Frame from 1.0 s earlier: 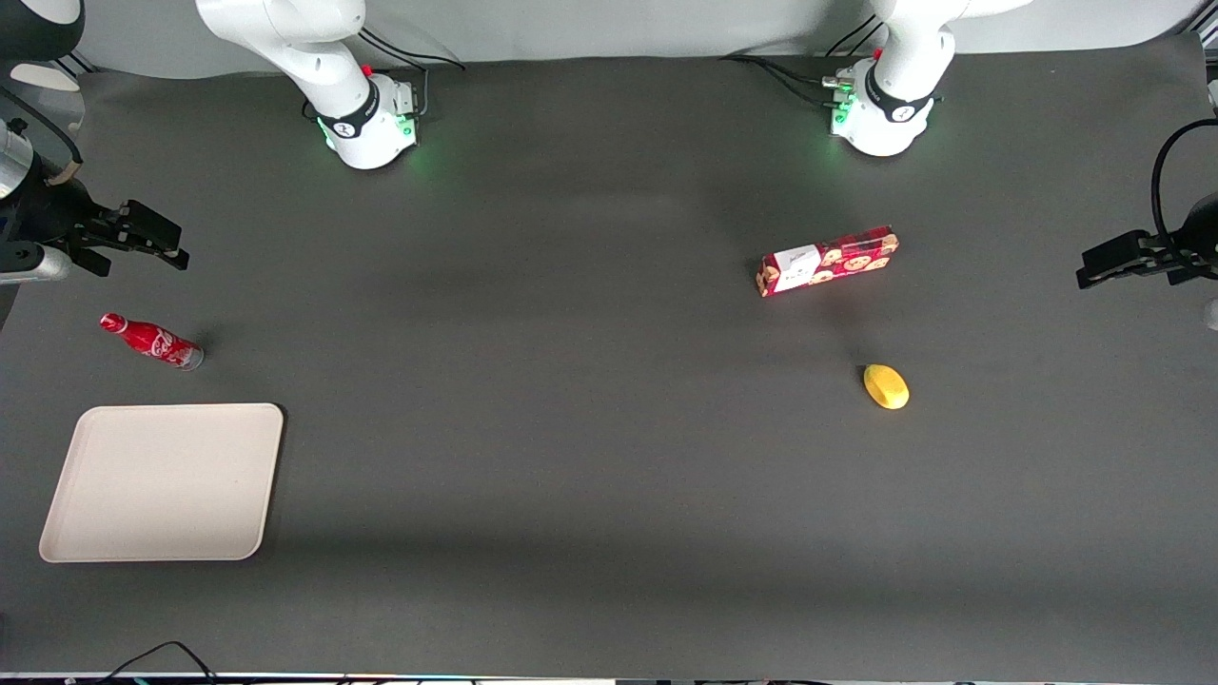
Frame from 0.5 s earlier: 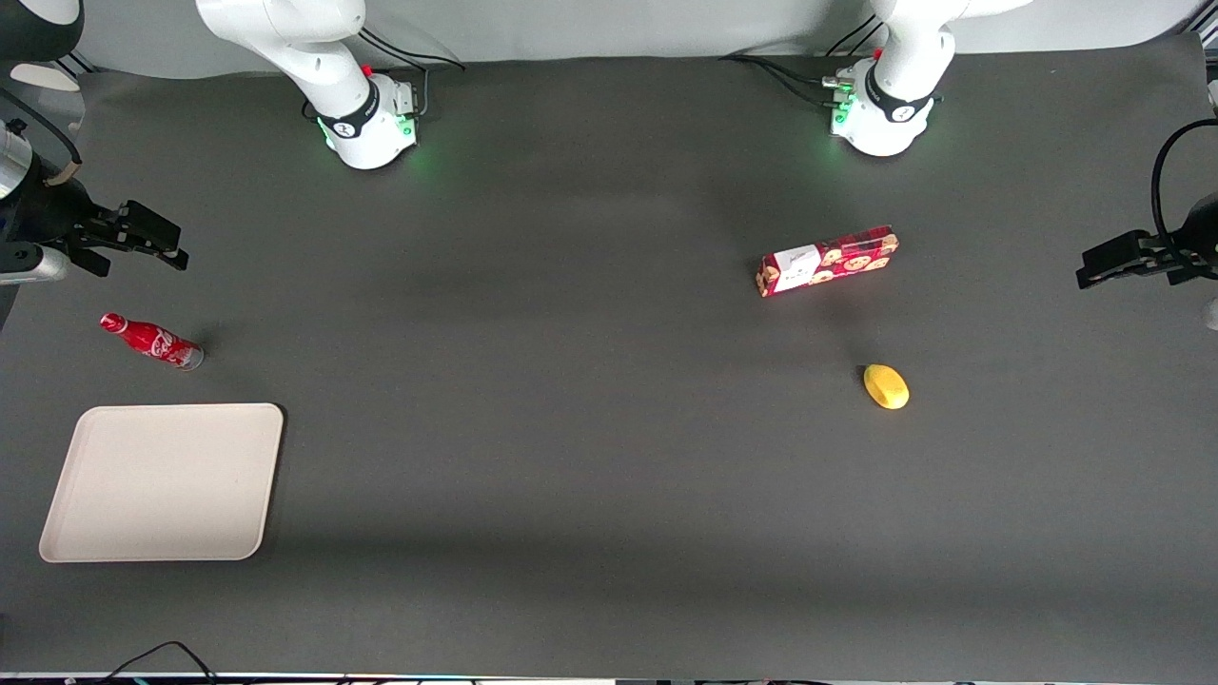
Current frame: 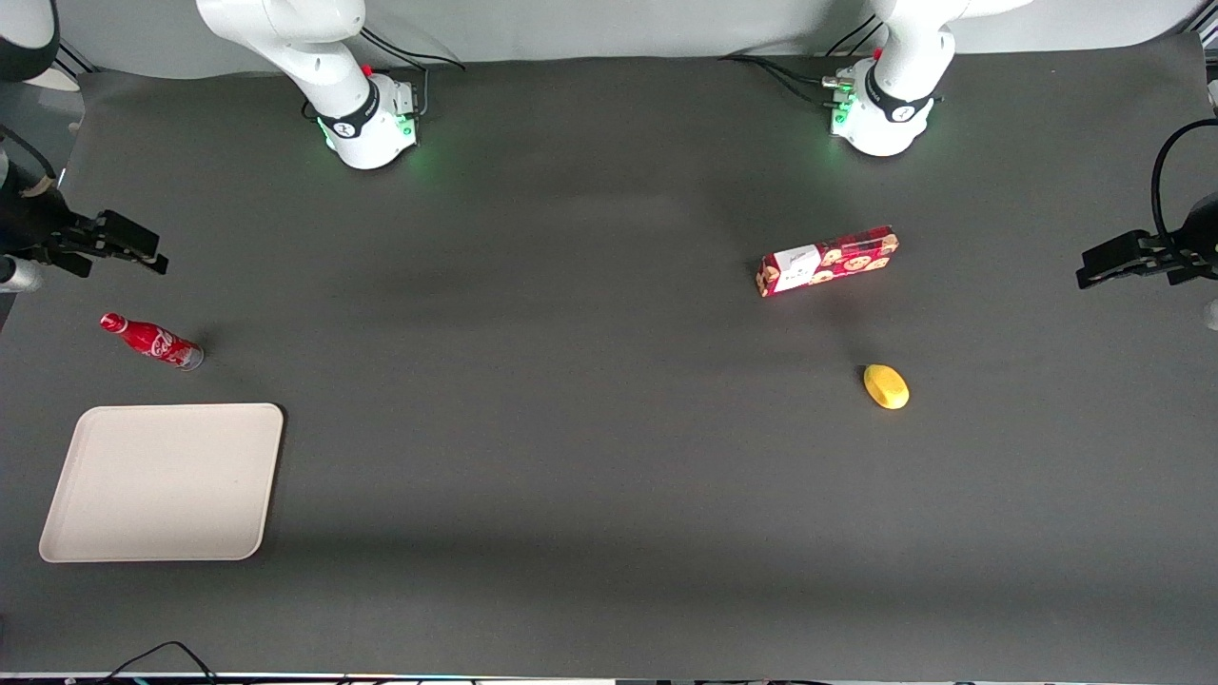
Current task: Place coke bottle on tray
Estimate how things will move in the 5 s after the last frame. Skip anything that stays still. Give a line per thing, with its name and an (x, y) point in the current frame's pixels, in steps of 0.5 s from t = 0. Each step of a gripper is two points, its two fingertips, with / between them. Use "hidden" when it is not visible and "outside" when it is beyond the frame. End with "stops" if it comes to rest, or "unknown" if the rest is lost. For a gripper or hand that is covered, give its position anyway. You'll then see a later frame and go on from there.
red coke bottle: (156, 342) (156, 342) (156, 342) (156, 342) (156, 342) (156, 342) (149, 341) (132, 339) (75, 359) (53, 404) (30, 448)
gripper: (96, 270)/(165, 267) (54, 304)/(120, 298) (57, 322)/(119, 312) (72, 329)/(129, 317) (94, 331)/(148, 321) (101, 333)/(146, 324) (120, 334)/(138, 330) (103, 328)/(122, 324) outside/(6, 314) outside outside

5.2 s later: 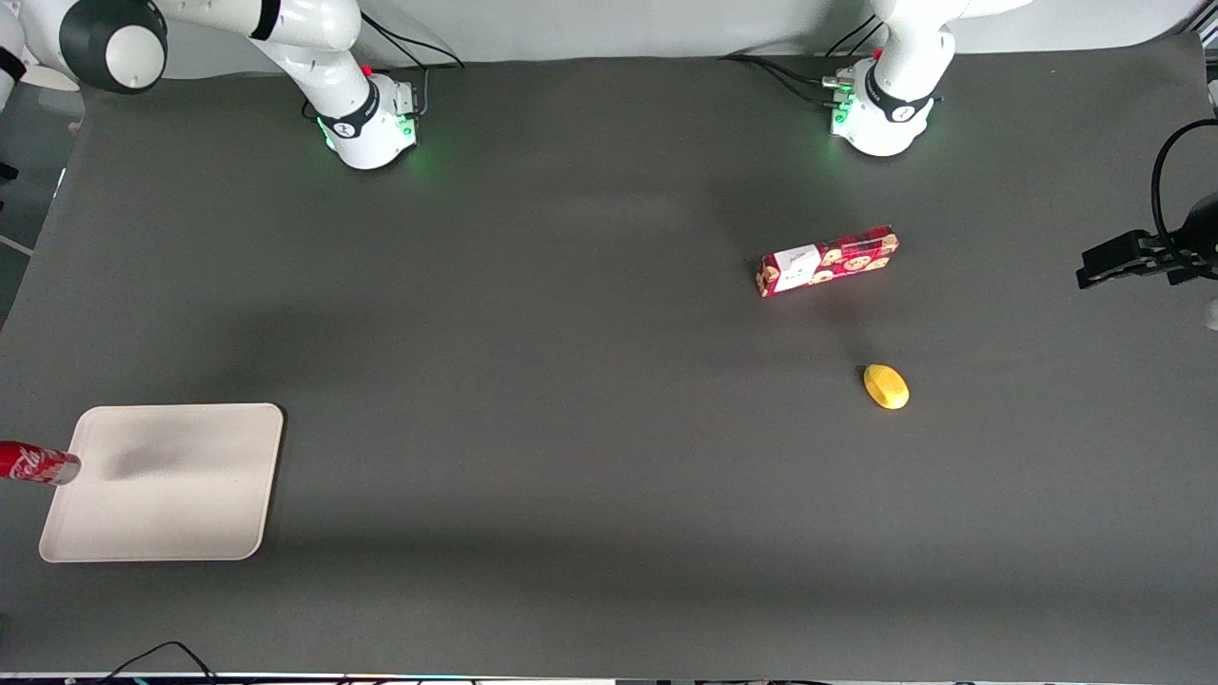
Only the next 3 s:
red coke bottle: (23, 462) (61, 472) stops
gripper: outside (16, 469)/(37, 467) (15, 468)/(39, 465) outside/(31, 475) outside/(65, 425) (67, 325)/(134, 318) unknown

